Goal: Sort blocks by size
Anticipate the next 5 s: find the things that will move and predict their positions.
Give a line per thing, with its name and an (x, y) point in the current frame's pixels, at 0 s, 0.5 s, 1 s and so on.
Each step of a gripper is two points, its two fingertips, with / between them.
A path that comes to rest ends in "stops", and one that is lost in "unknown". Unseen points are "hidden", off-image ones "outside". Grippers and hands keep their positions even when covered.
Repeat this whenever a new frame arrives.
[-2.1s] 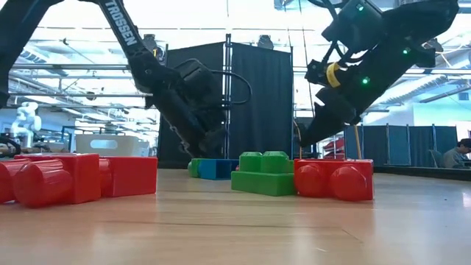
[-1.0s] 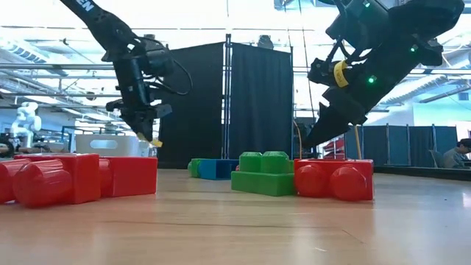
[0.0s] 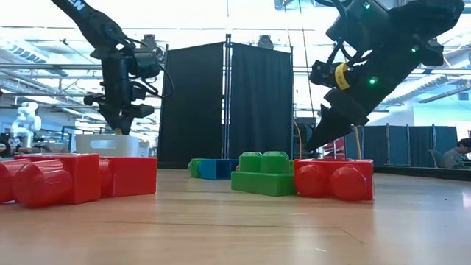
robot's left gripper: (119, 133)/(125, 135) (130, 135)/(139, 136) (179, 121)/(186, 119) (207, 100)/(212, 96) (208, 96)/(214, 92) (212, 89)/(219, 85) (212, 89)/(218, 86) (212, 89)/(219, 85) (211, 90)/(217, 87) (211, 101)/(216, 100) (222, 129)/(226, 131)
robot's right gripper: (307, 149)/(310, 147) (304, 148)/(309, 145) (288, 143)/(293, 143) (276, 154)/(283, 155) (273, 173)/(279, 173) (282, 168)/(289, 167) (282, 170)/(289, 169) (288, 160)/(294, 158) (292, 170)/(303, 165) (293, 177)/(298, 174) (279, 167)/(281, 164)

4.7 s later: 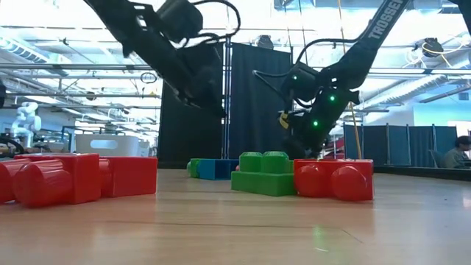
small blue block: hidden (266, 149) (250, 126) (253, 129) (253, 129) (253, 127) (252, 125) (232, 116) (203, 110) (159, 121) (149, 127)
robot's left gripper: (220, 115)/(225, 115) (226, 125)/(229, 128) (235, 116)/(236, 120) (241, 129)/(240, 135) (242, 125)/(242, 131) (244, 121)/(245, 127) (246, 122)/(246, 125) (237, 108)/(238, 111) (191, 101)/(194, 103) (147, 115)/(151, 117) (132, 127)/(136, 129)
robot's right gripper: (288, 173)/(290, 171) (273, 152)/(275, 149) (261, 130)/(262, 126) (264, 132)/(264, 127) (264, 131)/(264, 126) (260, 128)/(260, 123) (261, 129)/(261, 124) (263, 126)/(266, 113) (271, 108)/(279, 98) (263, 125)/(270, 120) (260, 122)/(266, 118)

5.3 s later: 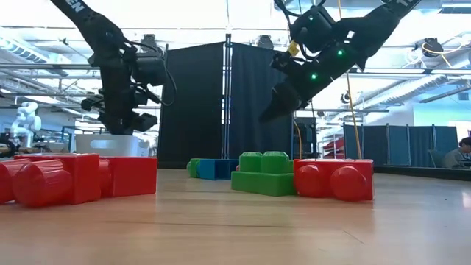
small blue block: hidden hidden hidden hidden hidden hidden (247, 139) (238, 120) (236, 114) (235, 110) (235, 108)
robot's left gripper: (121, 140)/(126, 142) (120, 139)/(133, 144) (133, 125)/(146, 129) (151, 104)/(164, 105) (182, 105)/(191, 105) (204, 110)/(209, 111) (217, 115)/(218, 120) (229, 107)/(228, 111) (232, 104)/(229, 108) (234, 100)/(233, 102) (233, 102)/(232, 103)
robot's right gripper: (259, 120)/(267, 117) (269, 141)/(279, 141) (281, 173)/(289, 169) (286, 176)/(293, 172) (288, 174)/(289, 173) (268, 160)/(269, 159) (255, 146)/(256, 145) (245, 129)/(246, 128) (241, 123)/(242, 122) (239, 118)/(240, 116) (238, 116)/(239, 115)

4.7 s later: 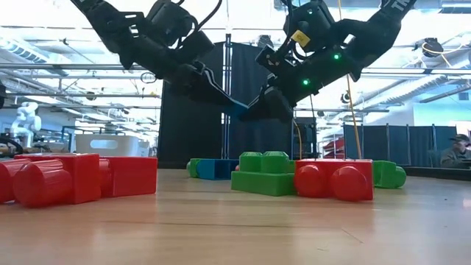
small blue block: (235, 109) (235, 108) (235, 112) (235, 118) (168, 105) (126, 130) hidden hidden hidden hidden hidden
red block: (255, 170) (255, 170) (255, 170) (255, 170) (255, 170) (255, 170) (255, 170) (253, 170) (245, 171) (241, 172) (241, 172)
robot's left gripper: (233, 102)/(232, 103) (233, 102)/(232, 103) (232, 103)/(232, 104) (224, 104)/(224, 104) (164, 94)/(166, 95) (128, 127)/(130, 128) (124, 128)/(135, 130) (153, 114)/(163, 115) (157, 111)/(167, 111) (168, 102)/(177, 101) (175, 100)/(184, 99)
robot's right gripper: (239, 118)/(240, 116) (238, 116)/(239, 115) (239, 116)/(242, 112) (249, 126)/(255, 118) (252, 130)/(260, 122) (251, 129)/(259, 121) (250, 131)/(258, 125) (266, 158)/(272, 155) (276, 165)/(281, 160) (276, 181)/(282, 177) (278, 178)/(280, 176)

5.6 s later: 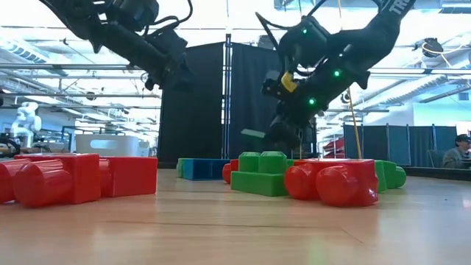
small green block: (254, 138) (242, 115) (238, 106) (234, 97) (232, 93) (224, 95) (204, 100) (185, 105) (132, 127) hidden hidden
robot's left gripper: (195, 89)/(201, 85) (211, 95)/(217, 85) (224, 102)/(228, 91) (225, 103)/(230, 91) (227, 98)/(231, 87) (229, 93)/(230, 91) (223, 93)/(223, 91) (179, 97)/(179, 97) (129, 119)/(131, 119) (117, 125)/(124, 126) (119, 121)/(131, 123)
robot's right gripper: (263, 141)/(264, 137) (251, 120)/(253, 115) (246, 110)/(248, 105) (242, 102)/(244, 97) (238, 99)/(240, 94) (238, 99)/(241, 94) (250, 109)/(260, 98) (240, 128)/(249, 119) (241, 128)/(249, 120) (236, 128)/(242, 123) (232, 127)/(237, 124)

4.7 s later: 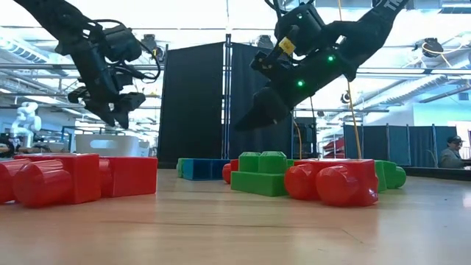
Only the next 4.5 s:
long blue block: (213, 169) (213, 169) (213, 169) (213, 169) (213, 169) (213, 169) (212, 169) (207, 169) (216, 158) (238, 133)
red block: (241, 172) (241, 172) (241, 172) (241, 172) (239, 171) (233, 168) (223, 169) (219, 169) (238, 163) (238, 169)
robot's left gripper: (115, 125)/(126, 127) (127, 115)/(138, 116) (164, 85)/(173, 81) (173, 74)/(181, 69) stops
robot's right gripper: (235, 129)/(240, 123) (230, 123)/(236, 122) (232, 122)/(238, 118) (238, 131)/(243, 124) (239, 145)/(238, 135) (231, 167)/(231, 149) (241, 170)/(239, 160) (232, 177)/(232, 171) (234, 149)/(234, 146) (250, 118)/(250, 118)

